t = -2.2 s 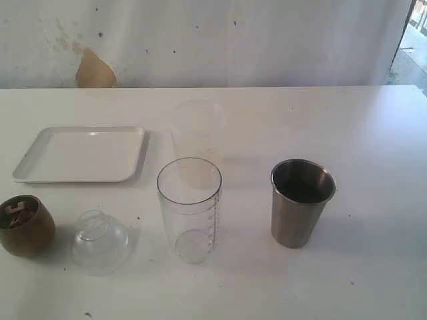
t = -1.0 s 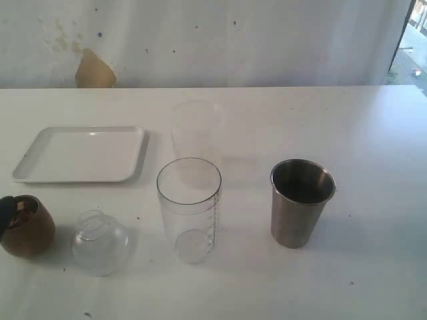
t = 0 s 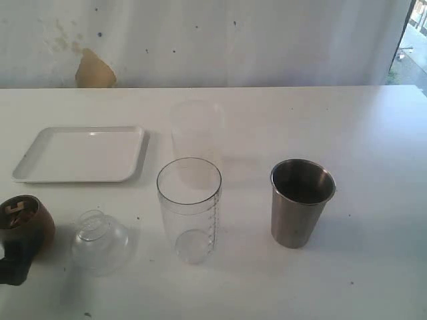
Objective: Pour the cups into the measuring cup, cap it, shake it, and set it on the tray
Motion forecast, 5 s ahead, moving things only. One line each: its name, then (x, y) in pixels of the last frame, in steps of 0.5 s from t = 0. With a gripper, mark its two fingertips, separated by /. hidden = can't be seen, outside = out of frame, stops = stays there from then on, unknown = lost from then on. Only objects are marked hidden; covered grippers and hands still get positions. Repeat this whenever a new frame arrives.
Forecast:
brown wooden cup: (26, 226) (26, 226) (26, 226) (26, 224) (33, 218) (36, 182) (91, 113) (144, 89) (168, 100) (156, 111) (157, 111)
brown cubes and gold coins: (21, 216) (21, 216) (21, 216) (21, 214) (29, 208) (33, 172) (90, 103) (145, 83) (171, 99) (161, 112) (162, 113)
robot's left gripper: outside/(39, 233) outside/(52, 237) (4, 222)/(60, 227) (9, 215)/(64, 219) (23, 215)/(64, 218) (38, 198)/(75, 204) (96, 102)/(130, 112) (160, 81)/(190, 110) (168, 86)/(190, 127) (158, 92)/(176, 139) (157, 99)/(168, 150)

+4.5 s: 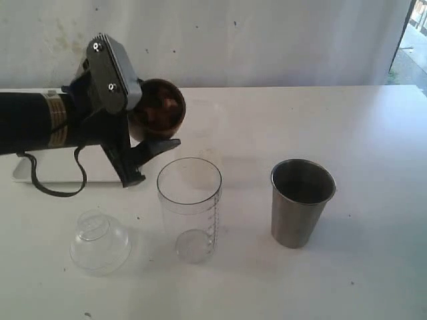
brown wooden cup: (156, 111) (157, 111) (157, 111) (169, 109) (173, 127) (171, 126) (170, 124) (174, 125) (179, 126) (182, 127) (183, 124)
brown cubes and gold coins: (161, 112) (162, 113) (163, 113) (173, 113) (177, 135) (174, 139) (171, 139) (177, 159) (184, 185) (188, 214) (191, 236)
robot's left gripper: (158, 92)/(176, 139) (157, 99)/(168, 150) (159, 86)/(174, 136) (176, 82)/(188, 136) (183, 95)/(187, 148) (185, 89)/(181, 140) (189, 88)/(176, 132) (194, 87)/(178, 127) (207, 90)/(188, 124) (210, 98)/(189, 128) (206, 82)/(196, 129)

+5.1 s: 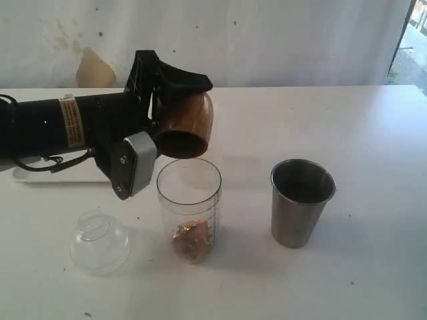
brown wooden cup: (183, 123) (183, 101) (180, 109) (161, 61) hidden hidden hidden hidden hidden hidden hidden
robot's left gripper: (208, 84)/(194, 127) (198, 56)/(204, 115) (201, 69)/(190, 114) (161, 38)/(193, 84) outside/(32, 89) outside outside/(1, 179) outside/(4, 179) outside/(6, 175) outside outside

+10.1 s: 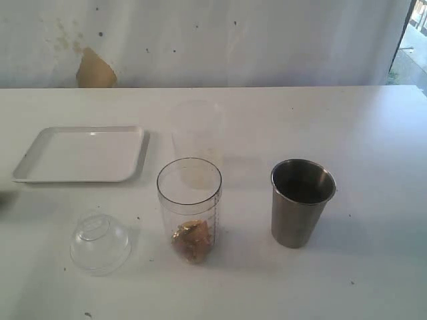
stainless steel cup: (301, 203) (301, 203) (301, 203) (301, 203) (301, 203) (299, 201) (298, 201) (296, 199) (296, 198) (280, 153) (264, 109)
robot's right gripper: outside outside (307, 210)/(370, 177) (279, 212)/(329, 183) (267, 218)/(312, 189) (262, 210)/(304, 180) (257, 208)/(298, 177) (261, 205)/(294, 180) (262, 204)/(292, 181) (260, 164)/(292, 146) (227, 116)/(262, 91)

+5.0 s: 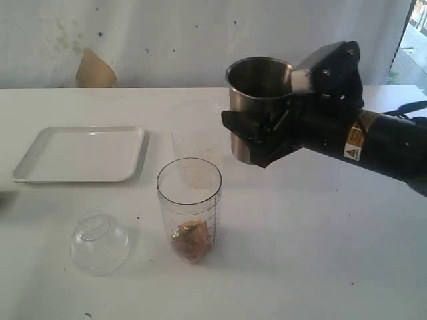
stainless steel cup: (259, 109) (245, 112) (239, 135) (235, 124) (233, 120) (231, 120) (228, 118) (224, 114) (220, 116) (219, 123) (219, 123)
robot's right gripper: (223, 117)/(257, 91) (211, 123)/(243, 92) (211, 155)/(238, 124) (209, 142)/(234, 105) (213, 143)/(234, 101) (215, 145)/(232, 99) (214, 144)/(228, 97) (211, 137)/(226, 89) (208, 141)/(217, 92) (209, 145)/(212, 95) (210, 143)/(210, 93)

